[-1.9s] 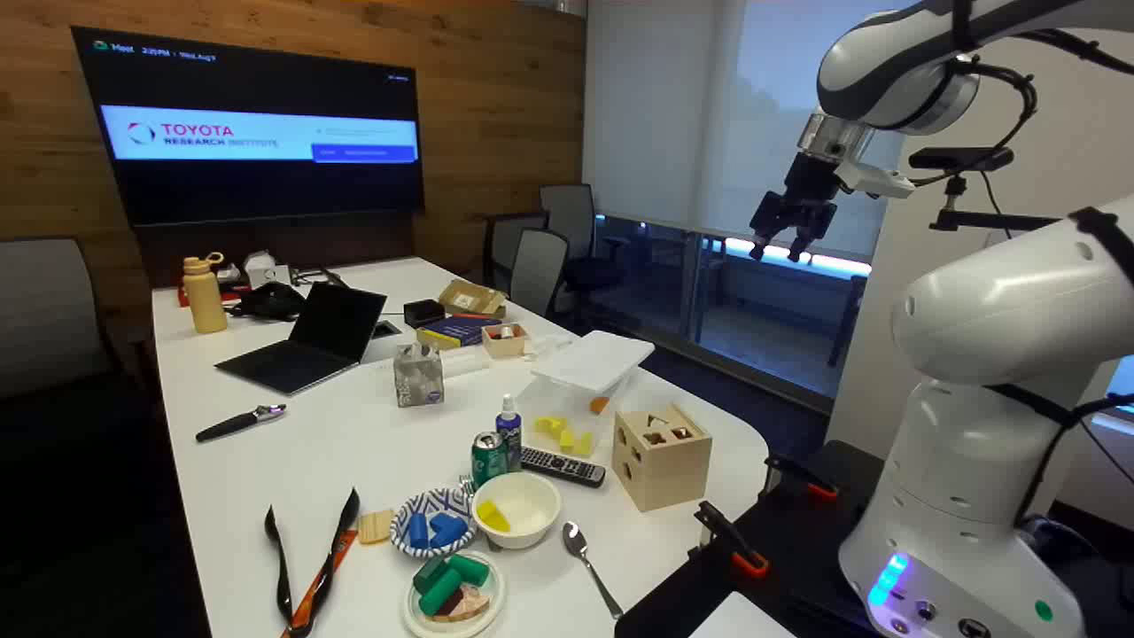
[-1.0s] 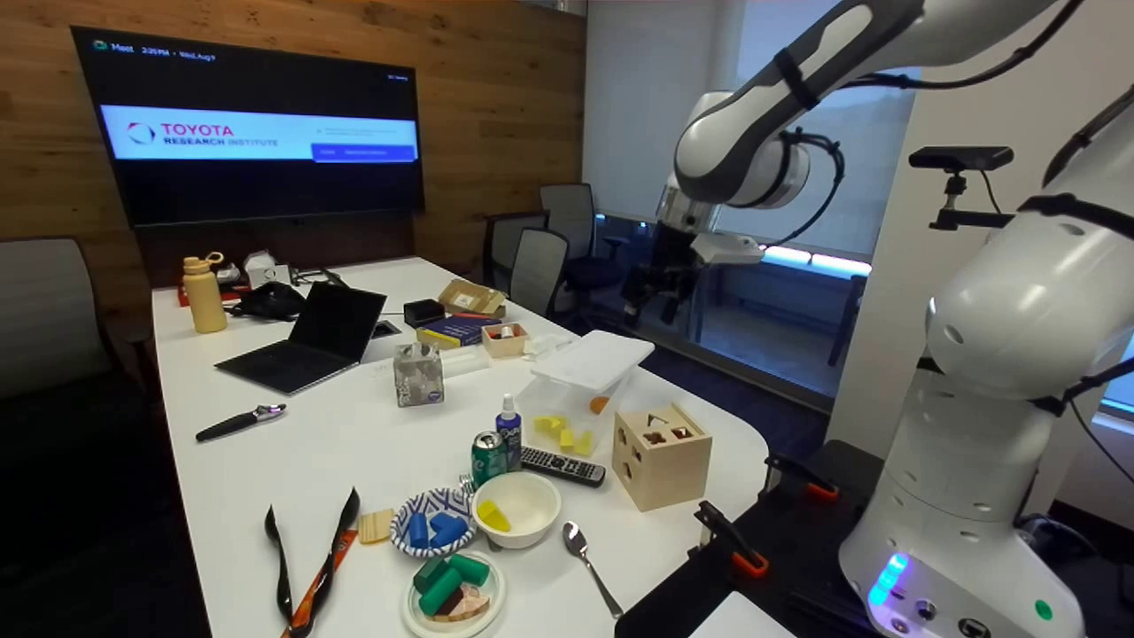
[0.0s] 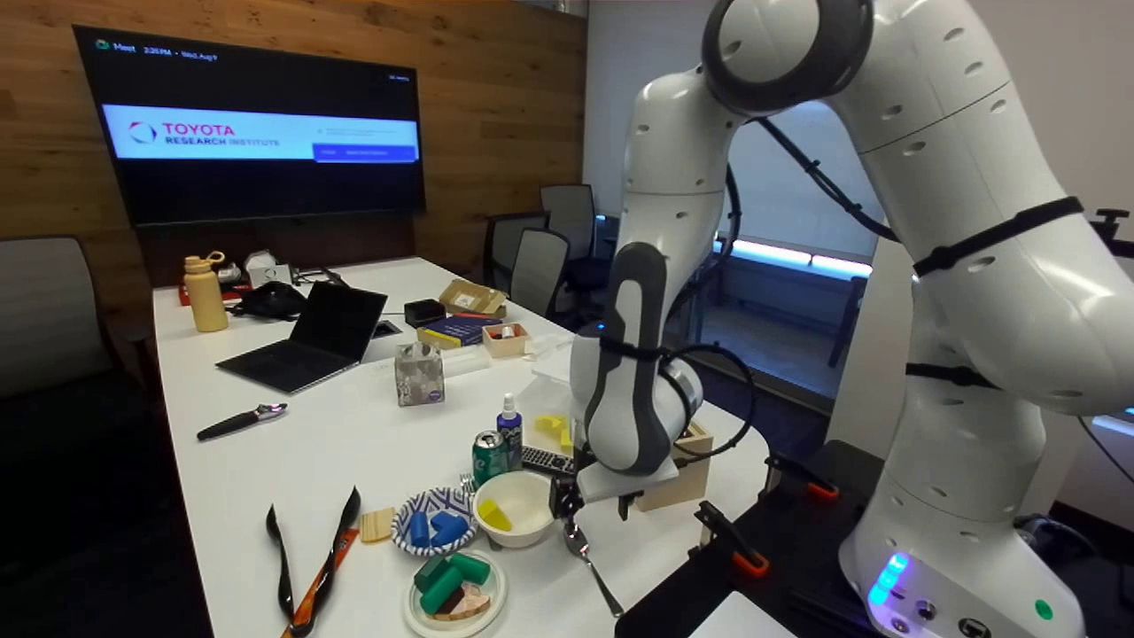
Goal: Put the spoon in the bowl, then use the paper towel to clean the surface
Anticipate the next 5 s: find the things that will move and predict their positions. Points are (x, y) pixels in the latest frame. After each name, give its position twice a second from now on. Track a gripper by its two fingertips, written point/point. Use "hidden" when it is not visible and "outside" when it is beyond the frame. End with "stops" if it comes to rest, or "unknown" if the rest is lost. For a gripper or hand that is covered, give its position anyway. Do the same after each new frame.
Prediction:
metal spoon: (590, 565) (589, 565) (584, 568) (580, 568) (579, 567) (579, 516) (564, 483) (542, 493) (533, 501) (533, 512) (534, 517)
gripper: (619, 515)/(571, 529) (588, 563)/(538, 577) (583, 568)/(543, 577) (574, 574)/(564, 577) (578, 575)/(578, 575) (581, 521)/(581, 521) (565, 480)/(565, 480) (539, 500)/(539, 500) (535, 509)/(534, 510) (534, 512)/(517, 516) (527, 495)/(485, 509)

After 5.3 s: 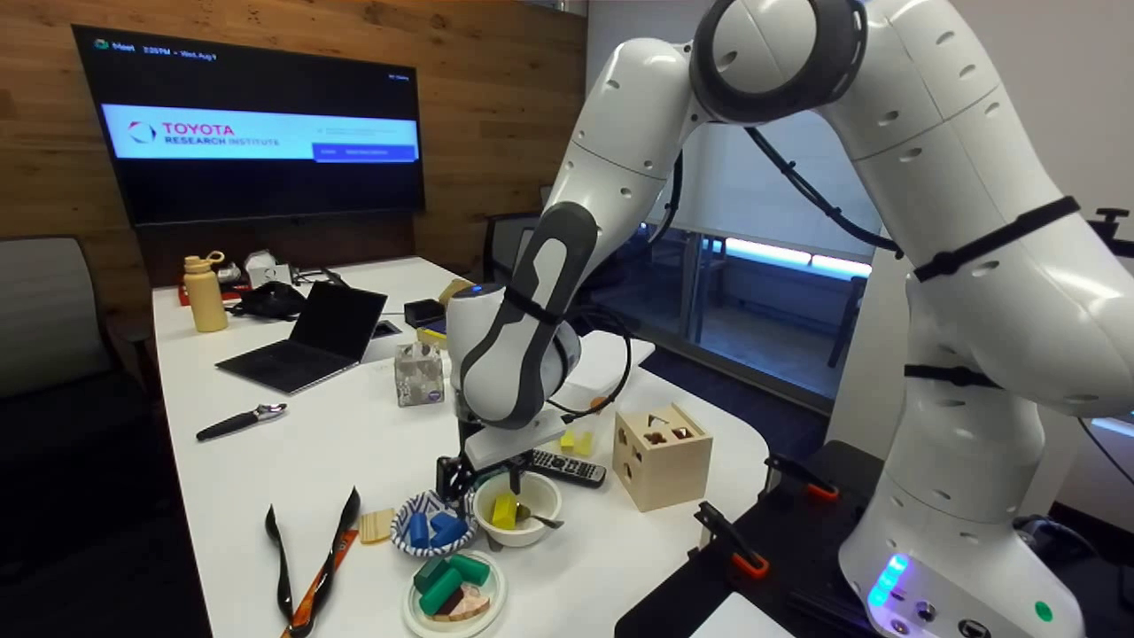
white paper towel: hidden hidden hidden hidden hidden hidden hidden (579, 588) (618, 549) (620, 532) (609, 535)
gripper: (513, 490)/(464, 512) (501, 538)/(445, 569) (493, 593)/(431, 626) (478, 622)/outside outside outside outside (573, 559)/(572, 559) (610, 521)/(610, 521) (609, 508)/(609, 508) (580, 521)/(579, 521)

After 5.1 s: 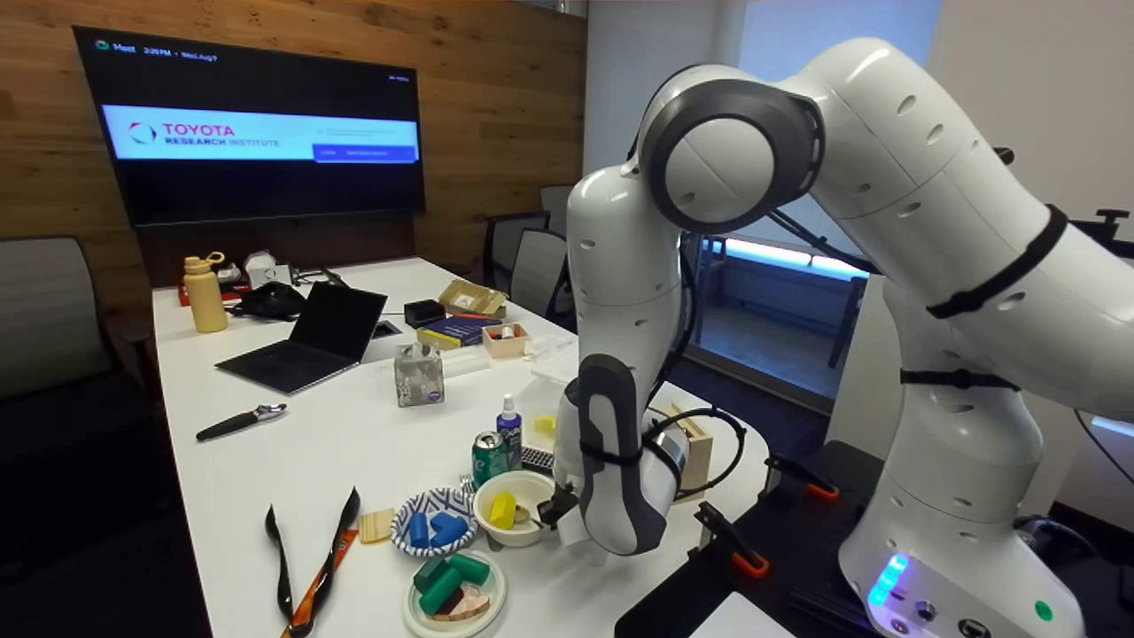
white paper towel: (606, 535) (608, 545) (640, 533) (598, 552) (569, 569) (629, 572) (641, 558) (620, 555) (588, 585) (599, 604) (638, 575)
gripper: (572, 526)/(571, 526) (591, 543)/(591, 543) (620, 518)/(619, 519) (579, 542)/(578, 542) (544, 554)/(543, 554) (609, 560)/(608, 560) (624, 541)/(623, 541) (603, 543)/(602, 543) (559, 567)/(558, 567) (582, 606)/(581, 606) (618, 566)/(617, 566)

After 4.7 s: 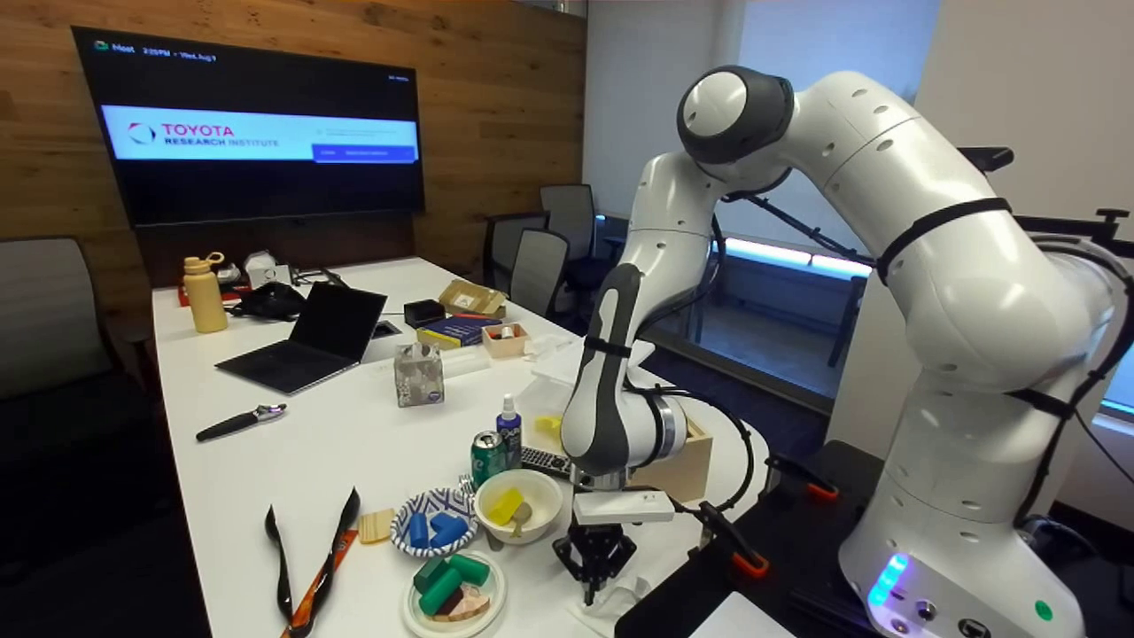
white paper towel: (611, 608) (651, 558) (643, 531) (633, 519) (623, 509) (613, 509) (641, 535) (626, 564) (596, 594) (565, 624) (539, 626)
gripper: (593, 602)/(592, 602) (630, 547)/(629, 547) (626, 520)/(625, 521) (600, 510)/(600, 510) (589, 491)/(588, 491) (587, 500)/(587, 500) (601, 532)/(600, 532) (656, 541)/(656, 542) (589, 574)/(589, 575) (535, 632)/(534, 633) (506, 635)/(505, 636)

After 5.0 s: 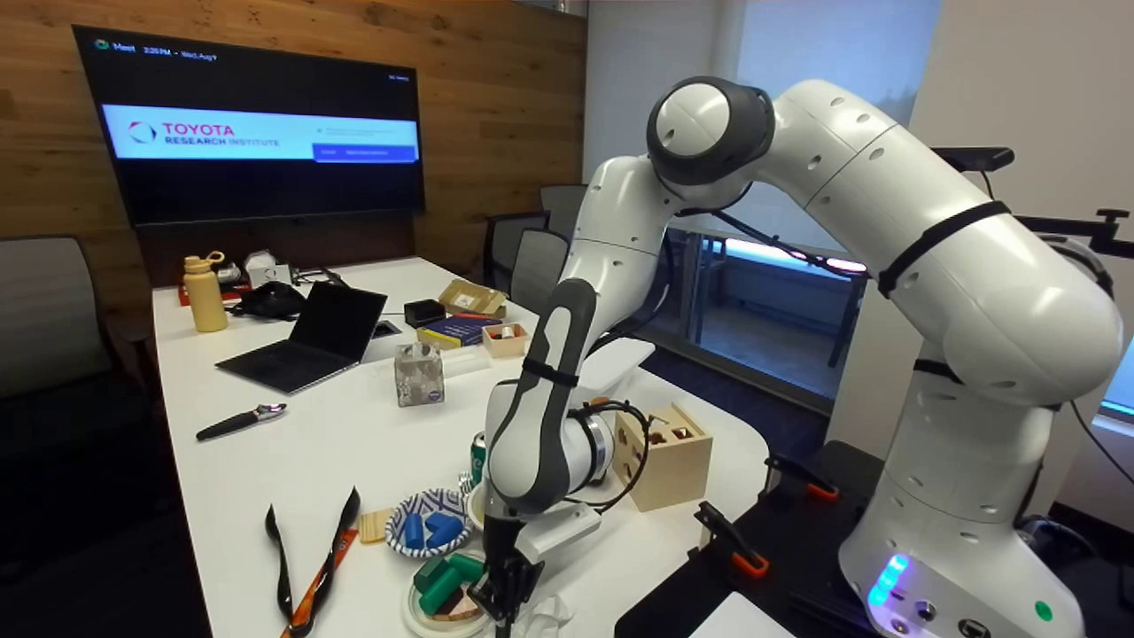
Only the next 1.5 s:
gripper: (506, 635)/(505, 636) (512, 620)/(490, 636) (499, 586)/(456, 620) (513, 517)/(469, 549)

